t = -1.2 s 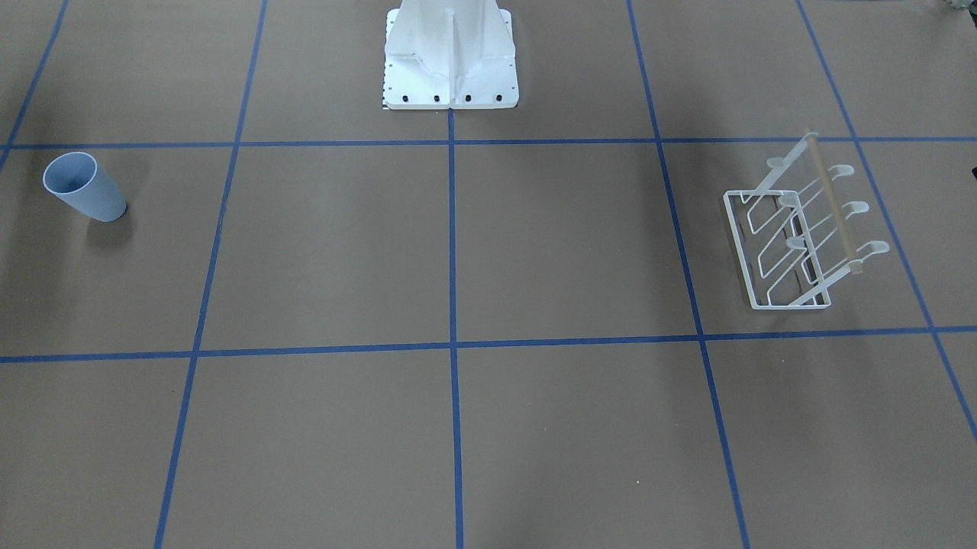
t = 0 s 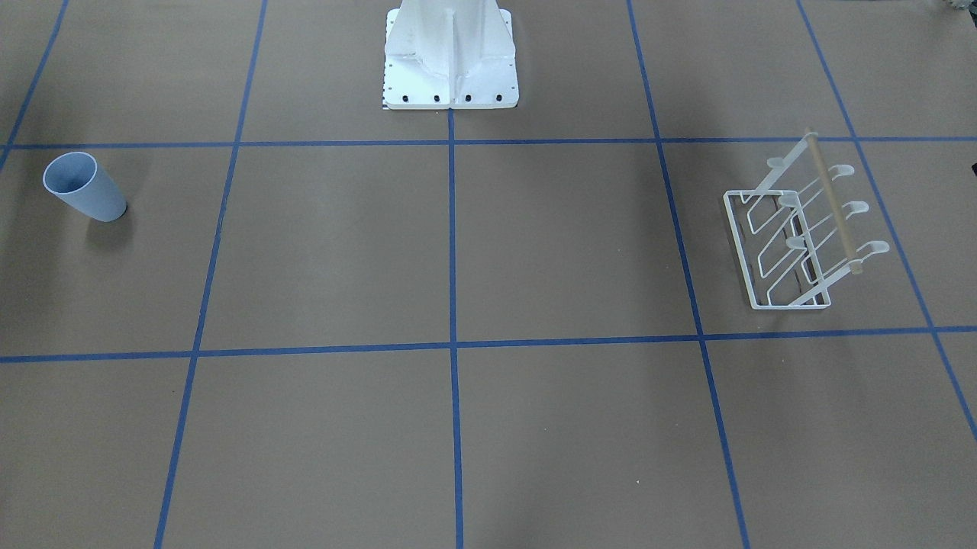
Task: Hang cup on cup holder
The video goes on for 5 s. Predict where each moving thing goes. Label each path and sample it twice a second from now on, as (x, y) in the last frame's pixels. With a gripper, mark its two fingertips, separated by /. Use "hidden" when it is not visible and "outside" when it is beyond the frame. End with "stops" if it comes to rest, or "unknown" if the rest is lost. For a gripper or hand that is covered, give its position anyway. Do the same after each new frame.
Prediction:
robot's right gripper: outside outside outside outside (23, 166)/outside (59, 169)/(1, 181) (76, 171)/(19, 184) (80, 182)/(31, 193) (68, 187)/(59, 190) (60, 178)/(58, 179) (68, 183)/(65, 183)

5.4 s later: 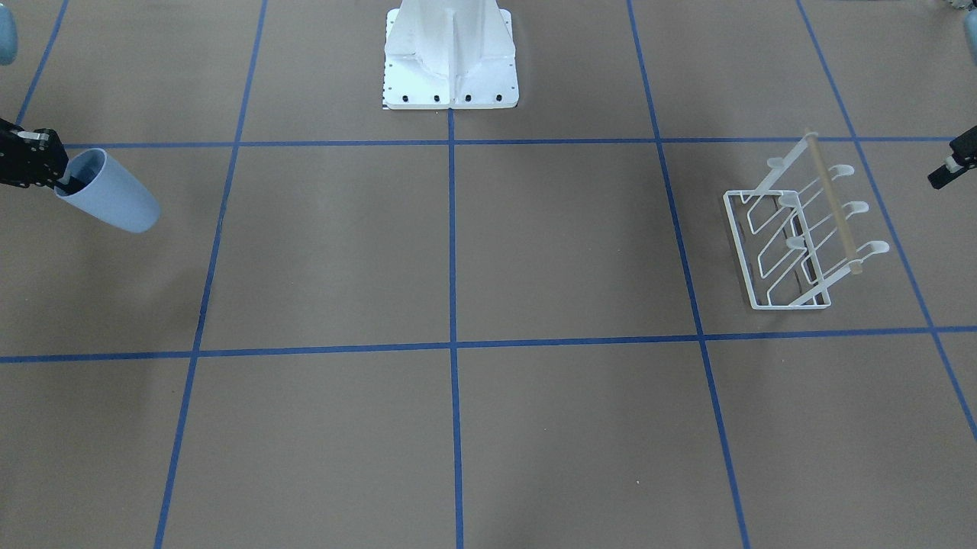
light blue cup: (107, 191) (166, 171) (225, 152) (284, 132) (337, 86) (367, 55) (379, 37) (389, 25) (399, 14) (408, 7) (416, 5)
robot's left gripper: (946, 207)/(901, 191) (843, 220)/(800, 202) (748, 224)/(705, 196) (618, 184)/(592, 157) (545, 144)/(520, 120) (523, 126)/(504, 96) (511, 98)/(500, 64) (494, 70)/(490, 33) (482, 35)/outside (480, 27)/outside (470, 21)/outside
robot's right gripper: (94, 205)/(92, 205) (156, 199)/(155, 199) (224, 165)/(222, 166) (278, 127)/(276, 128) (327, 89)/(326, 90) (351, 58)/(350, 60) (359, 42)/(359, 44) (371, 29)/(371, 30) (386, 13)/(386, 14) (391, 2)/(391, 3) outside

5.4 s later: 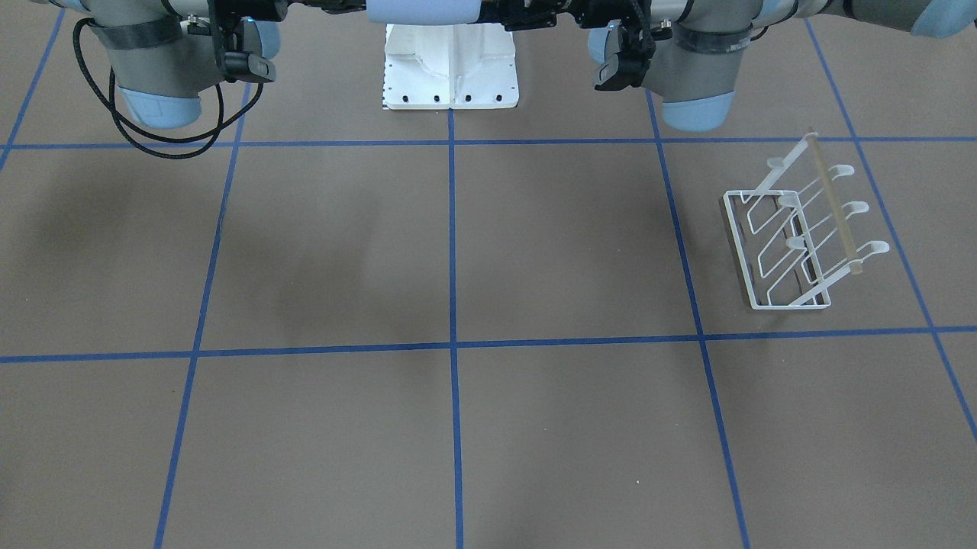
light blue cup: (423, 3) (425, 2) (428, 1) (438, 1) (455, 3) (550, 94) (648, 174) (735, 220) (821, 267) (827, 255) (829, 241)
robot's left gripper: (465, 15)/outside (463, 11)/outside outside outside outside (568, 105)/(565, 68) (719, 200)/(703, 178) (821, 255)/(786, 242) (888, 236)/(839, 233) (882, 228)/(834, 227) (869, 226)/(822, 226)
robot's right gripper: outside outside outside outside/(407, 3) outside/(350, 29) (223, 59)/(232, 105) (109, 163)/(97, 200) outside outside outside outside

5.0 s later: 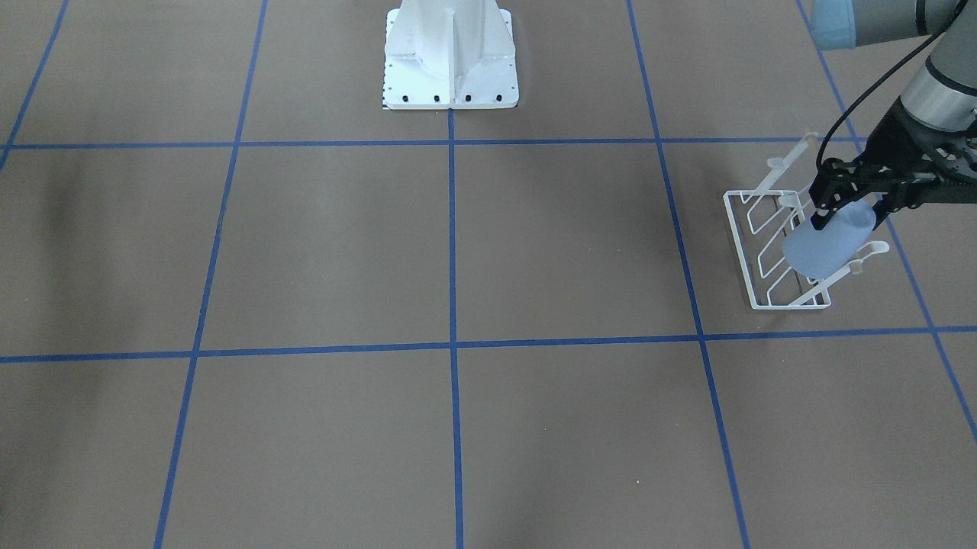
light blue cup: (829, 241) (814, 241) (802, 241) (791, 245) (774, 255) stops
robot's left gripper: (869, 226)/(822, 226) (853, 227)/(806, 225) (839, 230)/(794, 229) (832, 232)/(786, 230) (840, 227)/(778, 224) (899, 223)/(832, 219) outside outside outside outside outside

